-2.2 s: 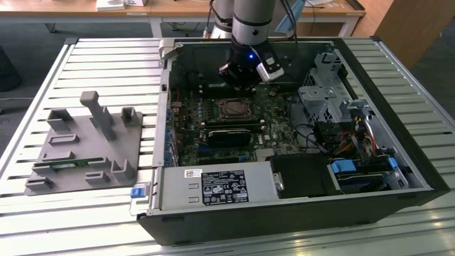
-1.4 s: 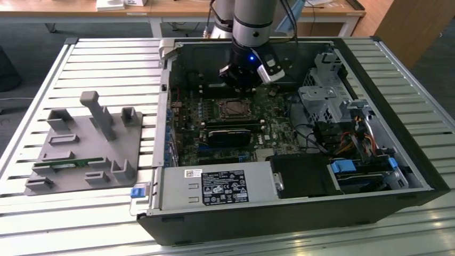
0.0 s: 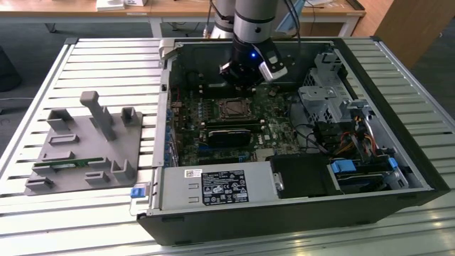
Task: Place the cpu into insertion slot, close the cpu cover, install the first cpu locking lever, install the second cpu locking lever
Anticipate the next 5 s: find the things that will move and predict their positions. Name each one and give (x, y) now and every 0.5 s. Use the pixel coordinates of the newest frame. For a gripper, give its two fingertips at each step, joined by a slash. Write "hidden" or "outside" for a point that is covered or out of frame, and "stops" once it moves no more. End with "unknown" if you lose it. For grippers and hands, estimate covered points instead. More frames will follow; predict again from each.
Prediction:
gripper: (242, 100)/(241, 100) (242, 96)/(242, 96) (242, 97)/(242, 97) (243, 100)/(243, 101) (243, 104)/(243, 104) (244, 109)/(244, 109) (244, 113)/(244, 113) (242, 114)/(241, 114) (241, 112)/(241, 112) (241, 114)/(241, 114) (237, 115)/(236, 115)

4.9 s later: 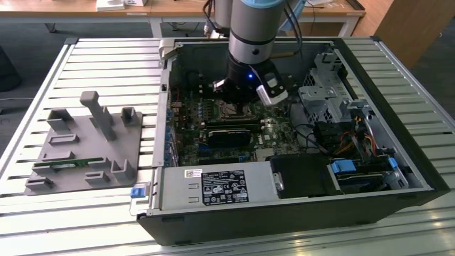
gripper: (238, 115)/(238, 115) (233, 116)/(233, 116) (232, 118)/(232, 118) (231, 120)/(231, 120) (230, 121)/(230, 121) (230, 122)/(230, 122) (228, 122)/(228, 122) (226, 123)/(226, 123) stops

